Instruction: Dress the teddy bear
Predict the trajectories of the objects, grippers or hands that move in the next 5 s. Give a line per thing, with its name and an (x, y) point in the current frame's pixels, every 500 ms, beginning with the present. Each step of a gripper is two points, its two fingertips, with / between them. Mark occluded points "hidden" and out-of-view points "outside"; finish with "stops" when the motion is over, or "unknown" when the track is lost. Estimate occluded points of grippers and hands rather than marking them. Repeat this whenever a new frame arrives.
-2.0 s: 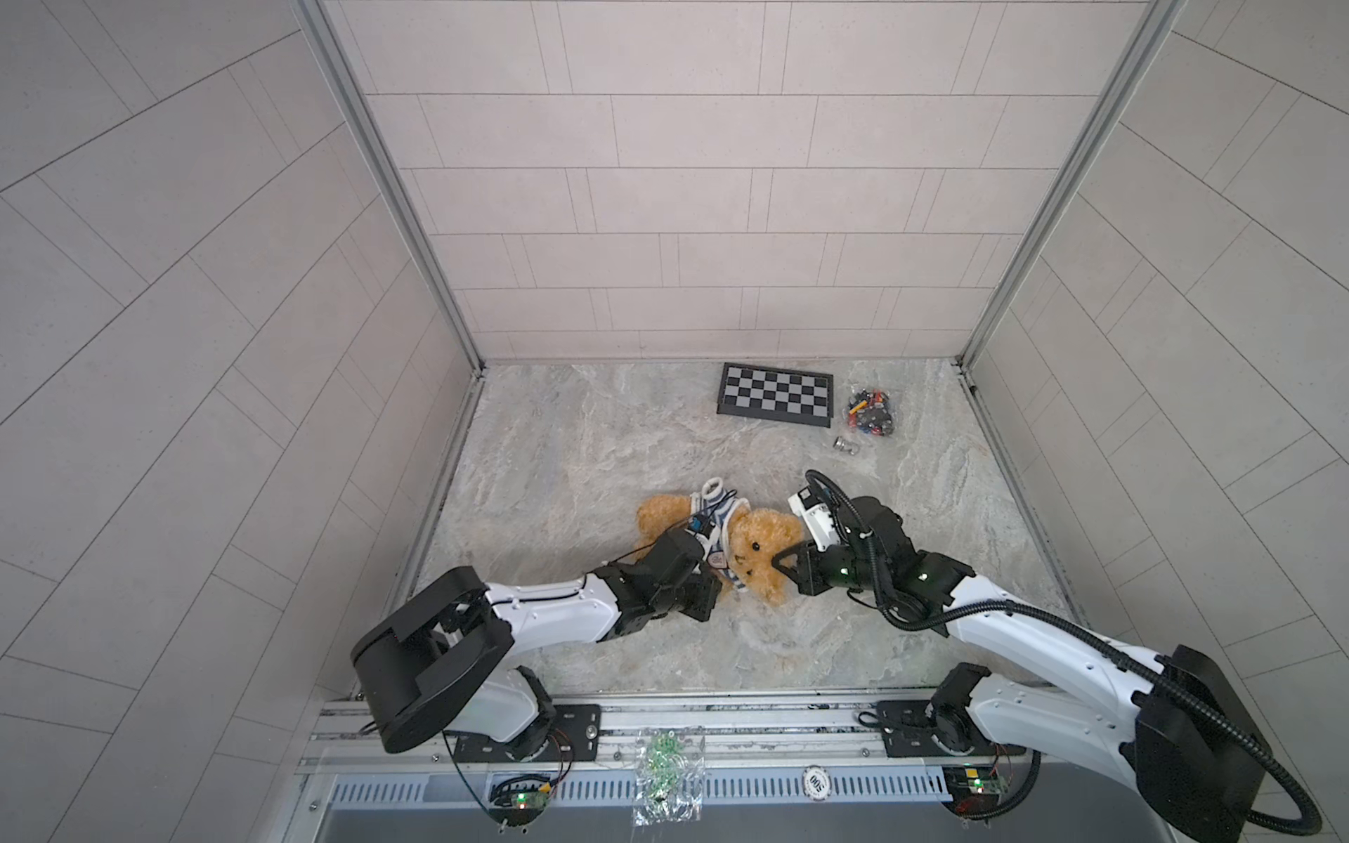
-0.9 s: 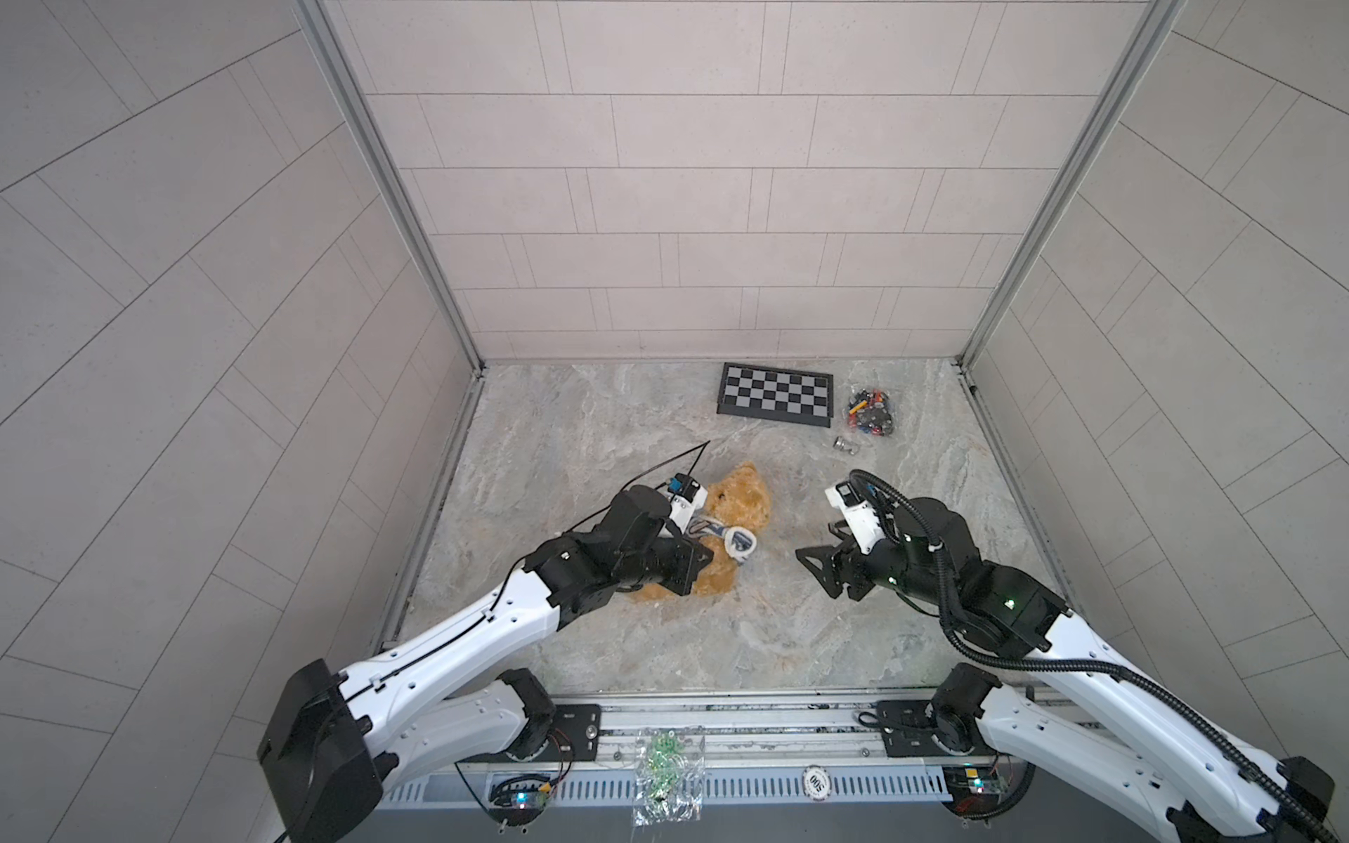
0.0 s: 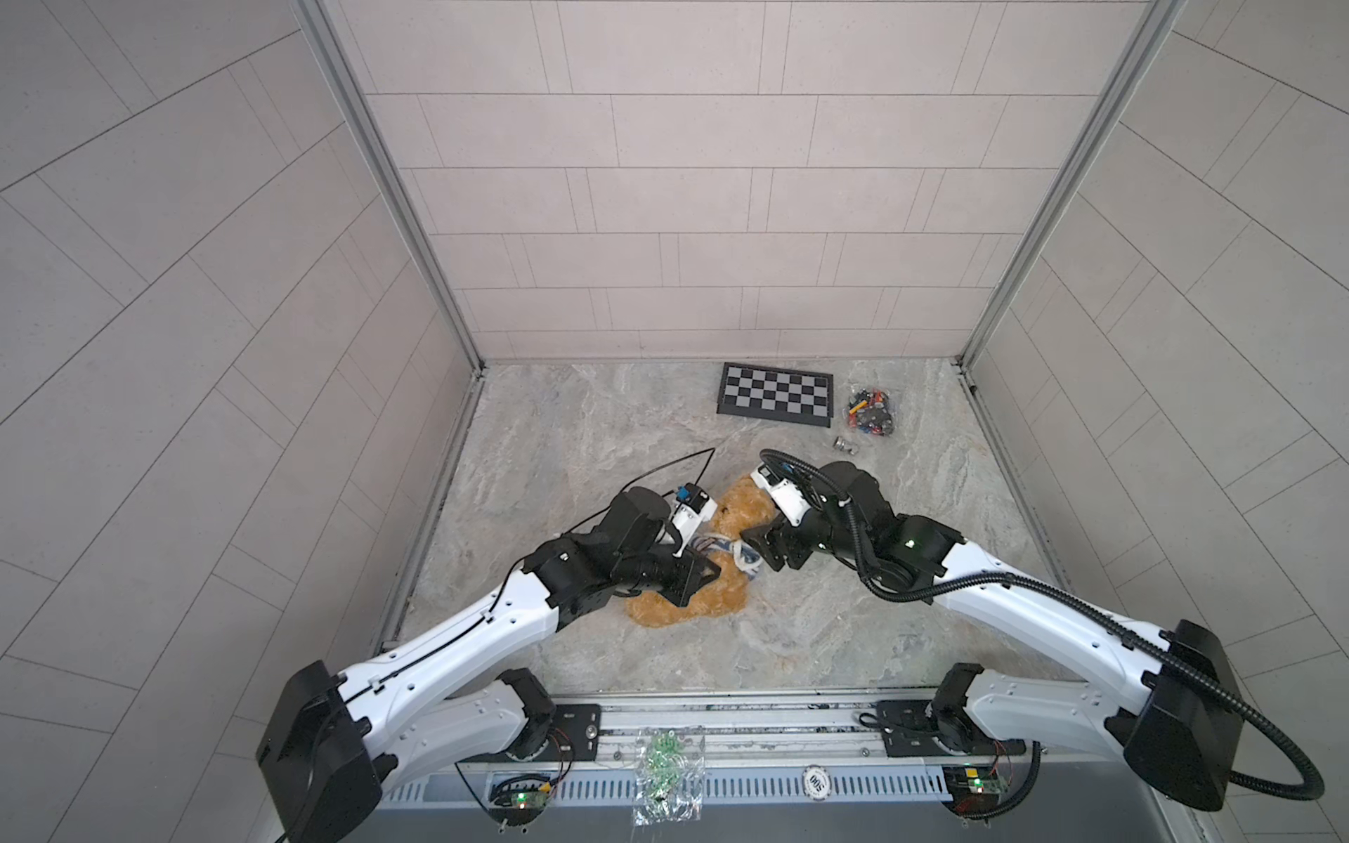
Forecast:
brown teddy bear: (710, 561) (710, 567) (718, 567) (726, 567) (727, 561) (728, 555) (731, 551) (735, 548) (742, 545) stops
blue and white striped sweater: (727, 552) (731, 558) (738, 560) (745, 562) (749, 558) (753, 554) (755, 551) (758, 548) (759, 550) (753, 552) (746, 554)
left gripper: (717, 563)/(721, 571) (717, 567)/(721, 575) (719, 576)/(724, 585) (722, 586)/(727, 595) (737, 580)/(741, 588) (750, 569)/(755, 577) (753, 563)/(757, 572) (756, 561)/(760, 569) (740, 556)/(742, 564) (730, 554)/(732, 562) (722, 554)/(724, 561)
right gripper: (740, 533)/(748, 546) (736, 523)/(744, 533) (750, 525)/(757, 535) (764, 526)/(771, 537) (769, 524)/(775, 535) (772, 521)/(778, 532) (775, 521)/(781, 531) (781, 521)/(787, 531) (794, 521)/(799, 531) stops

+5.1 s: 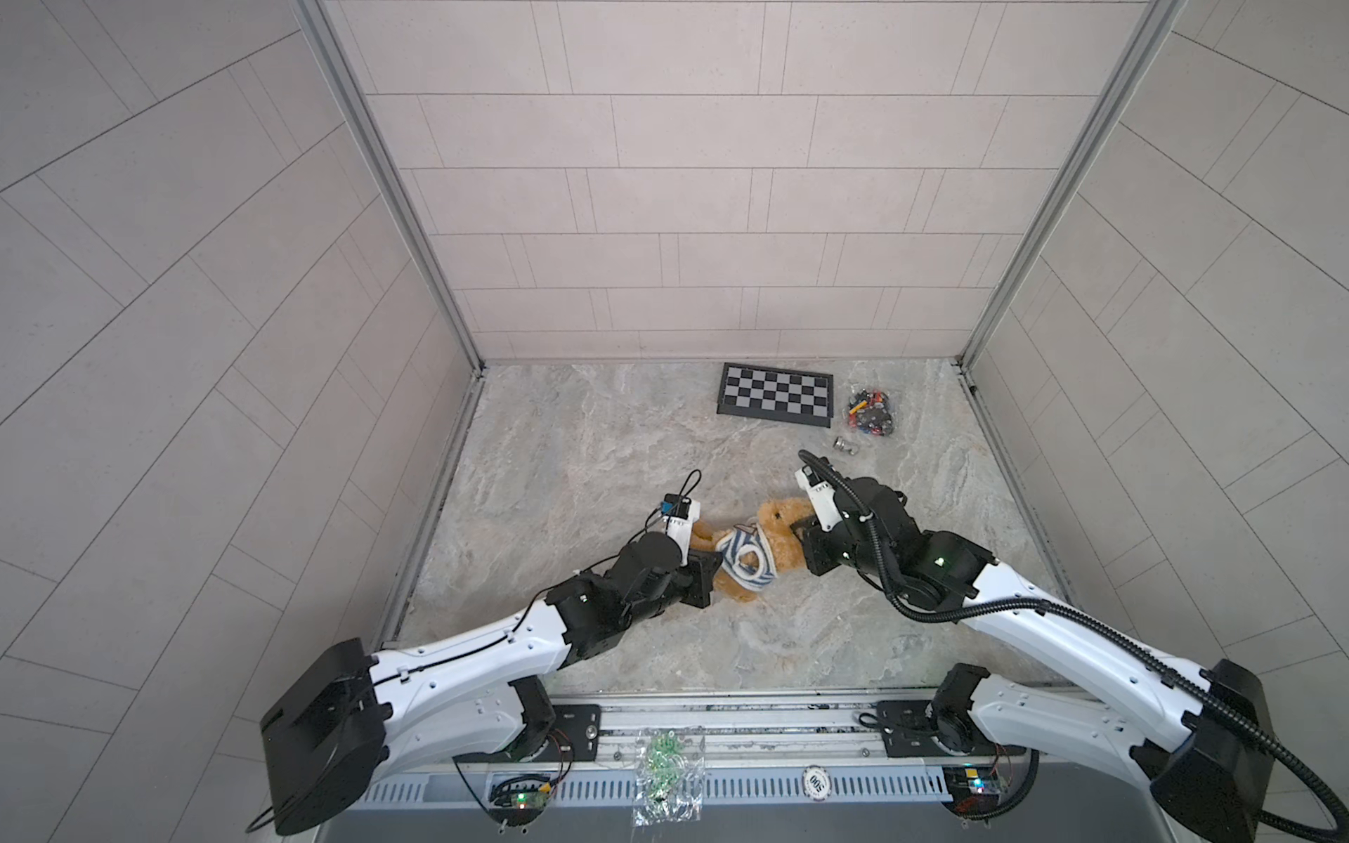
left gripper: (721, 554)/(723, 561) (733, 560)/(735, 566) (722, 555)/(724, 561) (687, 549)/(689, 555) (708, 556)/(709, 562) (723, 567)/(725, 573) (722, 568)/(724, 574) (723, 563)/(725, 569) (725, 557)/(727, 564) (715, 561)/(717, 567) (685, 554)/(687, 561)

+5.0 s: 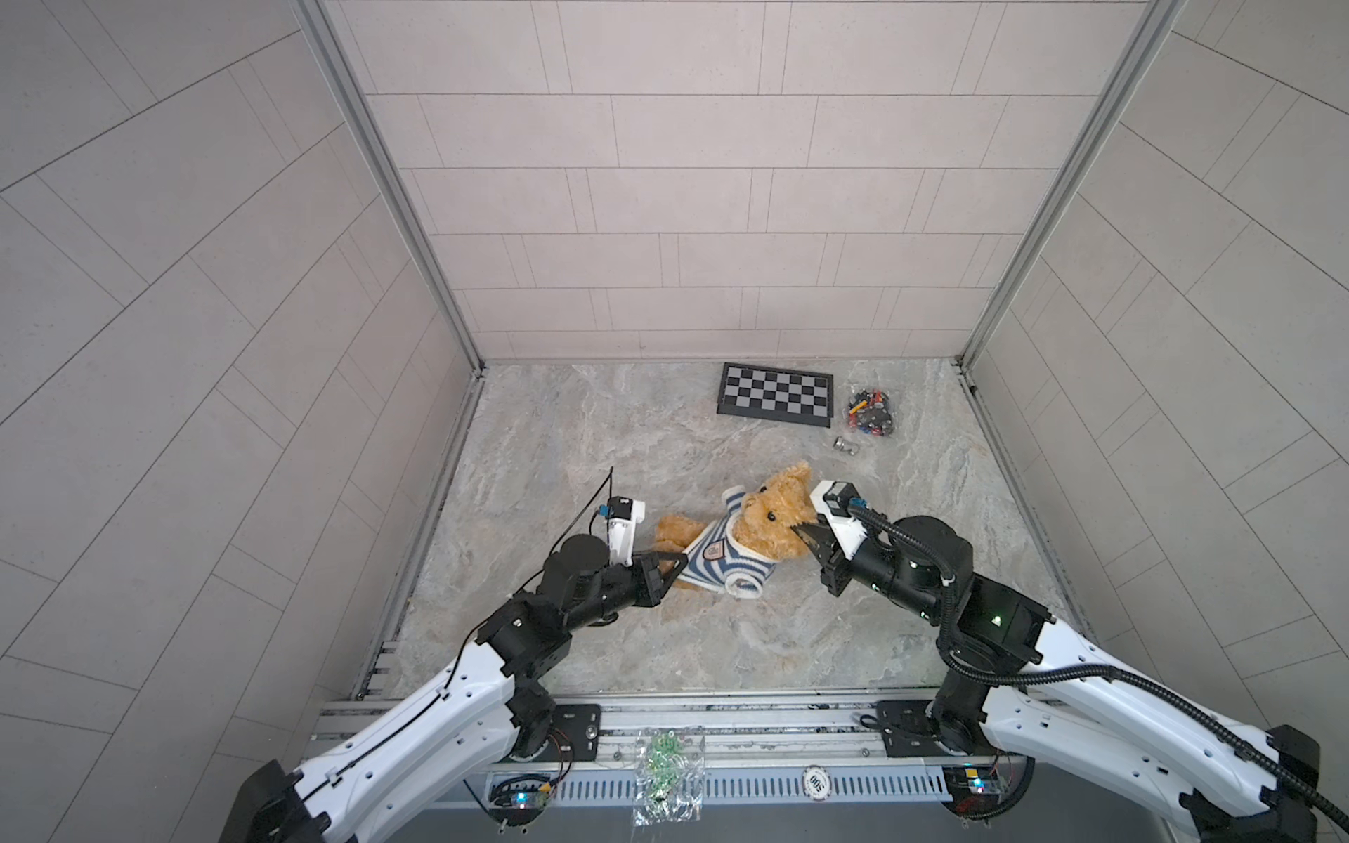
brown teddy bear: (742, 537) (744, 540) (738, 544) (723, 550) (719, 548) (715, 550) (708, 565) (710, 567) (712, 567) (709, 562) (697, 556)
blue and white striped sweater: (727, 554) (729, 556) (736, 561) (729, 569) (727, 567) (725, 567) (725, 584) (725, 586) (729, 588) (728, 582) (715, 569)
left gripper: (685, 554)/(687, 561) (694, 556)/(694, 565) (708, 561)/(708, 569) (706, 573)/(706, 582) (706, 569)/(706, 577) (702, 552)/(702, 561) (708, 535)/(706, 544) (717, 531)/(715, 540) (723, 535)/(721, 544) (716, 530)/(714, 539) (698, 523)/(696, 543)
right gripper: (790, 525)/(797, 533) (784, 521)/(790, 531) (771, 514)/(778, 525) (752, 518)/(759, 527) (750, 516)/(757, 525) (750, 514)/(757, 523) (748, 523)/(752, 531) (748, 527)/(752, 533) (748, 527)/(752, 535) (753, 510)/(746, 528) (762, 506)/(761, 523)

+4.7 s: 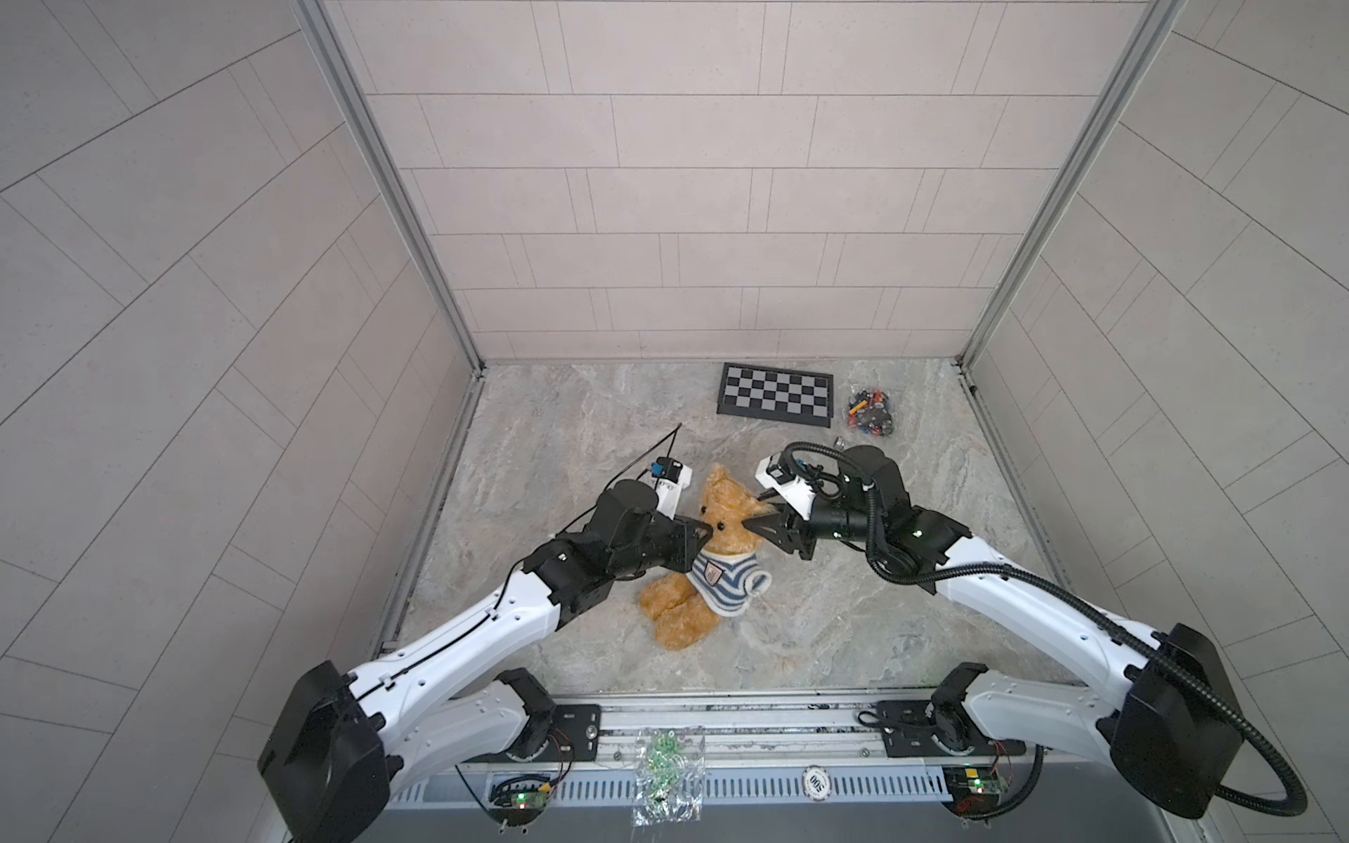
brown teddy bear: (706, 558) (691, 554) (691, 550) (696, 512) (696, 511) (703, 511) (708, 512) (708, 516) stops
blue and white striped sweater: (727, 577) (706, 563) (706, 554) (694, 508) (690, 511) (703, 511) (710, 515) (707, 525) stops
left gripper: (712, 527)/(710, 535) (689, 521)/(687, 548) (698, 514)/(691, 544) (660, 521)/(658, 531) (663, 537)/(662, 551) (693, 553)/(693, 565) (720, 557)/(721, 568) (706, 554)/(708, 562) (683, 549)/(685, 556) (690, 543)/(692, 552) (694, 542)/(697, 550)
right gripper: (757, 499)/(742, 523) (765, 510)/(774, 523) (767, 514)/(774, 527) (704, 556)/(717, 563) (703, 541)/(715, 551) (727, 526)/(736, 537) (724, 509)/(731, 521) (709, 510)/(718, 521) (709, 521)/(717, 532) stops

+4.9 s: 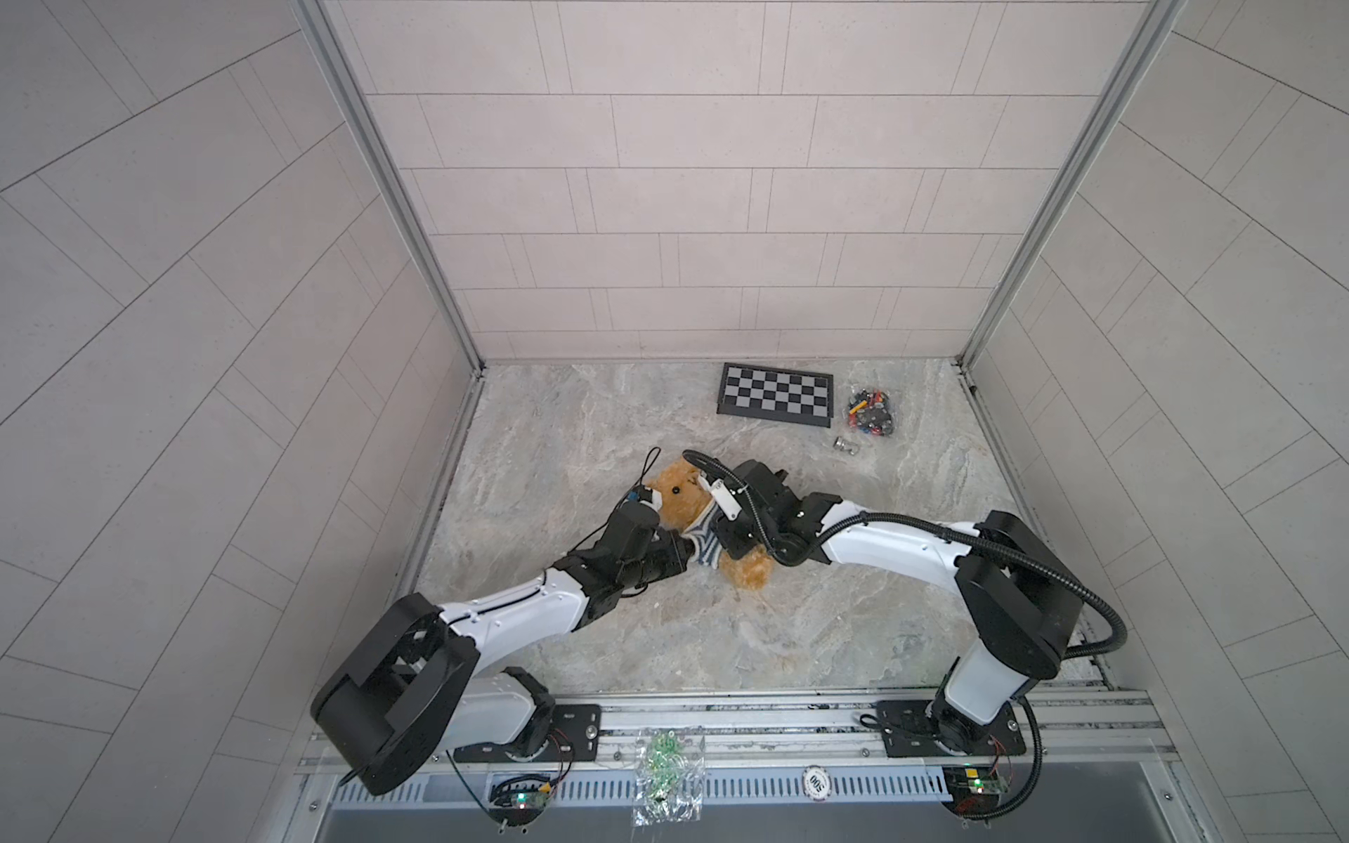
left gripper: (694, 542)/(696, 550) (698, 543)/(701, 552) (702, 544)/(706, 554) (698, 544)/(702, 554) (696, 544)/(698, 555) (698, 547)/(702, 560) (702, 553)/(705, 565) (709, 559)/(709, 567) stops
right gripper: (710, 525)/(719, 535) (711, 526)/(720, 536) (712, 527)/(721, 537) (715, 527)/(723, 537) (733, 549)/(742, 559) (726, 579)/(740, 589) (734, 565)/(744, 575) (754, 556)/(763, 567) (751, 560)/(760, 570) (740, 574)/(751, 583) (715, 574)/(728, 582)

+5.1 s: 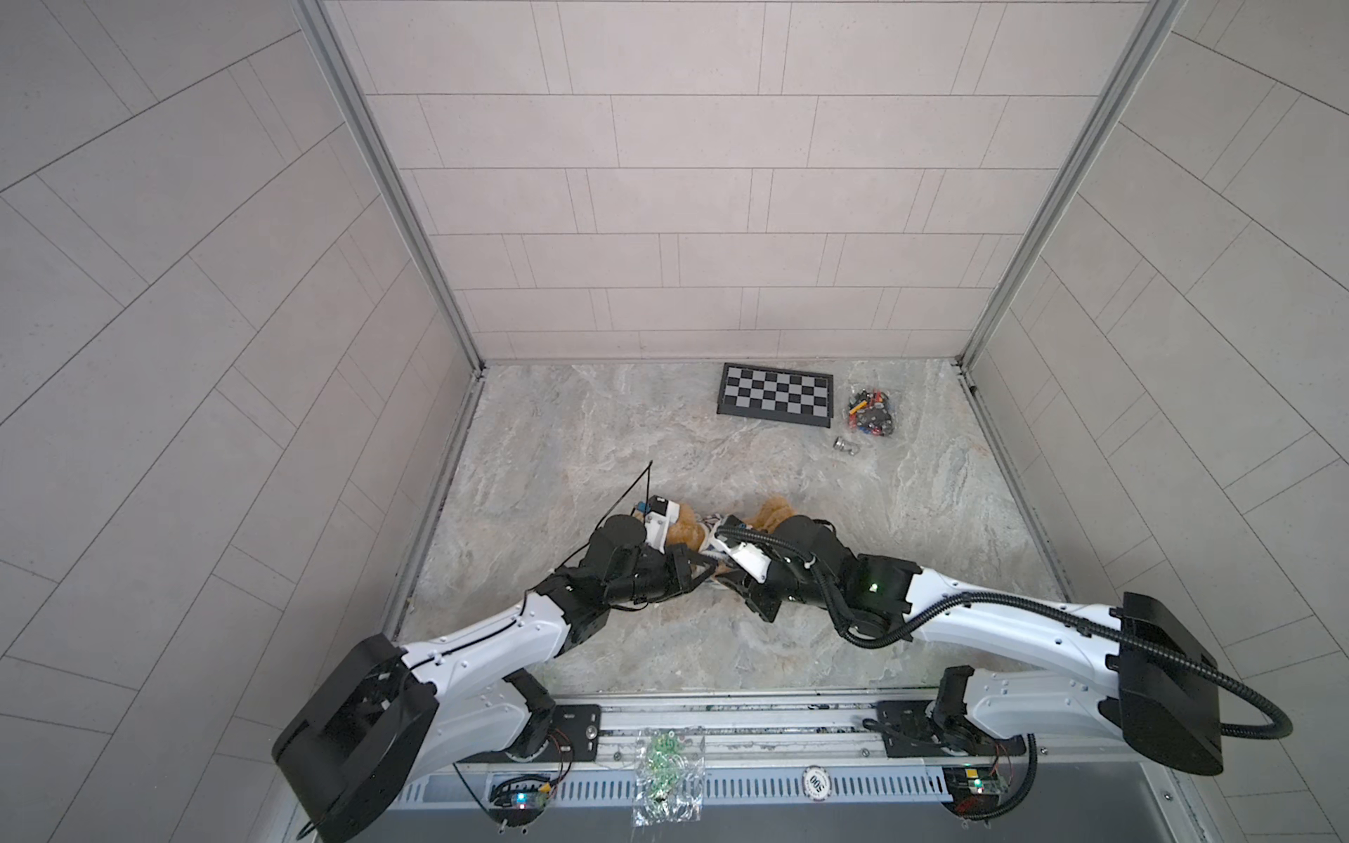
brown teddy bear: (725, 540) (726, 543) (723, 535) (712, 513) (713, 516) (727, 521) (739, 527) (731, 541) (723, 555) (720, 560) (710, 565)
blue and white striped sweater: (725, 544) (724, 549) (719, 542) (709, 522) (706, 526) (717, 529) (726, 533) (719, 547) (712, 561) (709, 566) (700, 570)
left gripper: (717, 561)/(717, 567) (718, 556)/(717, 563) (711, 552)/(717, 562) (698, 549)/(715, 560) (704, 545)/(712, 552) (705, 550)/(712, 556) (704, 555)/(710, 561) (690, 557)/(693, 566) (676, 560)/(677, 570) (683, 563)/(683, 574) (690, 553)/(688, 567)
right gripper: (715, 573)/(727, 582) (722, 573)/(734, 585) (725, 549)/(734, 563) (717, 504)/(724, 514) (715, 508)/(721, 516) (730, 508)/(735, 516) (741, 508)/(746, 517) (738, 508)/(745, 519) (734, 508)/(744, 522) (726, 529)/(735, 541) (712, 551)/(720, 562)

